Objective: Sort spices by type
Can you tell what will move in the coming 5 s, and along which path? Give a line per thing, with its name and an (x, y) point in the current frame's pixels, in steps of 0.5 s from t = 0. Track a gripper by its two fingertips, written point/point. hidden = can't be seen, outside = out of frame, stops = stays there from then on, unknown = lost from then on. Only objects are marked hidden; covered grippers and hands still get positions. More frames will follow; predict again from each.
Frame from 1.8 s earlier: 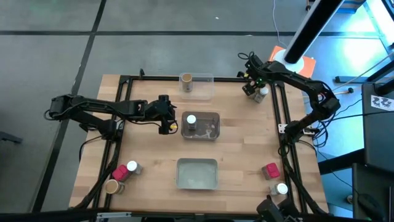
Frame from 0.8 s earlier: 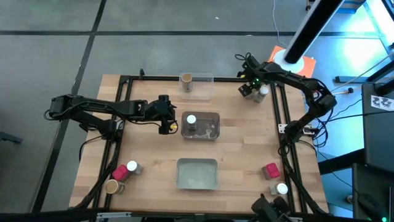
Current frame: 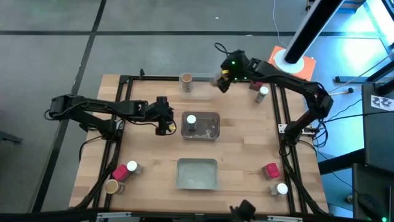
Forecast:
tan-lidded spice jar: (217, 80) hidden hidden hidden hidden (206, 84) stops
robot's left gripper: (173, 110)/(173, 121) (169, 105)/(170, 117) (170, 105)/(171, 116) (170, 104)/(171, 116) (170, 104)/(171, 116) (170, 105)/(172, 116) (174, 112)/(176, 124) (165, 128)/(165, 141) (138, 151)/(140, 164) (131, 157)/(132, 170) (133, 159)/(133, 171)
robot's right gripper: (218, 80)/(224, 73) (208, 80)/(214, 73) (203, 81)/(209, 73) (204, 85)/(209, 78) (204, 86)/(211, 75) (212, 86)/(219, 73) (225, 103)/(233, 90) (227, 116)/(235, 105) stops

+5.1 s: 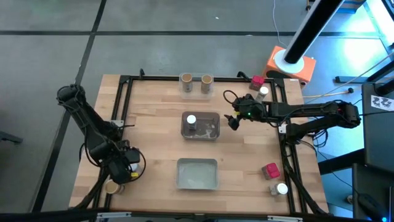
white-capped spice jar: (134, 167) (135, 167) (141, 164) (156, 146) (180, 127) (199, 123) stops
robot's left gripper: (133, 158)/(133, 171) (135, 159)/(135, 171) (138, 160)/(139, 168) (157, 143)/(158, 151) (180, 120)/(180, 129) (201, 115)/(202, 123) (201, 118)/(203, 125) (202, 118)/(203, 126) (200, 112)/(202, 124) (180, 107)/(183, 120) (173, 123)/(177, 134)
robot's right gripper: (225, 115)/(233, 103) (225, 115)/(233, 103) (225, 115)/(233, 103) (224, 116)/(232, 104) (223, 116)/(231, 105) (223, 118)/(230, 106) (223, 118)/(230, 106) (223, 118)/(230, 106) (223, 118)/(230, 106) (226, 111)/(234, 100) (243, 93)/(255, 84)

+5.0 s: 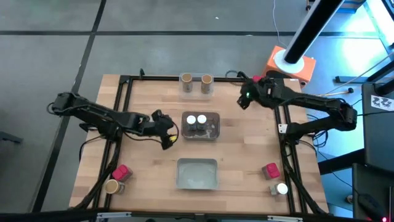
white-capped spice jar: hidden (262, 94) (262, 94) (262, 94) (262, 94) hidden hidden hidden (223, 101) (217, 111) (213, 120)
robot's left gripper: (173, 123)/(177, 134) (169, 129)/(172, 140) stops
robot's right gripper: (243, 93)/(255, 84) (257, 86)/(271, 81) (258, 91)/(271, 86) (256, 96)/(267, 89) (257, 98)/(266, 91) (258, 97)/(263, 93) (248, 100)/(253, 95) (236, 104)/(241, 98) (226, 102)/(230, 95) (219, 114)/(221, 107) (214, 123)/(216, 115)

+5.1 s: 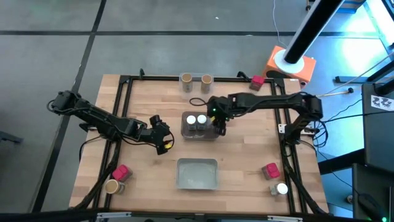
robot's left gripper: (170, 128)/(173, 139) (170, 128)/(173, 139) (170, 128)/(173, 139) (170, 128)/(173, 139) (173, 128)/(176, 140) (177, 125)/(179, 137) (156, 135)/(159, 147) (131, 150)/(138, 160) (121, 162)/(129, 172) (119, 166)/(127, 175) (122, 166)/(128, 174)
robot's right gripper: (214, 124)/(216, 116) (213, 126)/(214, 119) (212, 127)/(214, 118) (212, 130)/(213, 118) (214, 131)/(215, 116) (223, 131)/(225, 116) (229, 131)/(231, 117) stops

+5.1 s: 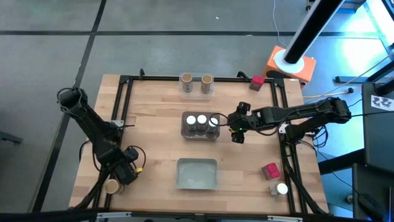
robot's left gripper: (124, 166)/(129, 172) (144, 158)/(147, 165) (177, 154)/(177, 163) (188, 153)/(187, 162) (189, 152)/(187, 161) (189, 150)/(186, 162) (181, 142)/(178, 155) (166, 127)/(167, 140) (164, 120)/(168, 131) (167, 115)/(171, 126) (166, 115)/(170, 126)
robot's right gripper: (229, 129)/(233, 115) (230, 131)/(232, 116) (229, 132)/(231, 118) (229, 132)/(231, 118) (228, 132)/(230, 118) (227, 132)/(229, 118) (223, 131)/(227, 117) (225, 112)/(233, 100) (239, 91)/(249, 81) (252, 83)/(261, 74) (255, 81)/(264, 72)

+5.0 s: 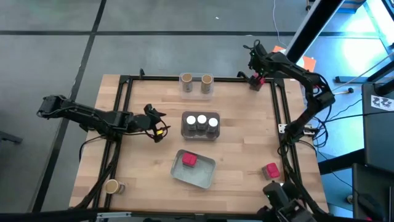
red-lidded spice tin: (257, 83) (257, 83) (257, 83) (250, 86) (233, 99) (216, 124) (209, 151) hidden hidden hidden hidden
robot's left gripper: (166, 115)/(170, 126) (167, 115)/(171, 126) (167, 115)/(171, 126) (166, 115)/(171, 126) (167, 118)/(171, 128) (172, 128)/(175, 138) (175, 139)/(177, 150) (173, 150)/(174, 162) stops
robot's right gripper: (255, 81)/(264, 72) (255, 84)/(263, 74) (255, 86)/(260, 79) (248, 88)/(252, 81) (235, 102)/(239, 94) (218, 127)/(220, 119) (212, 158)/(212, 148) (210, 165)/(210, 155) (207, 168)/(206, 158) (209, 168)/(209, 159) (208, 165)/(209, 156)

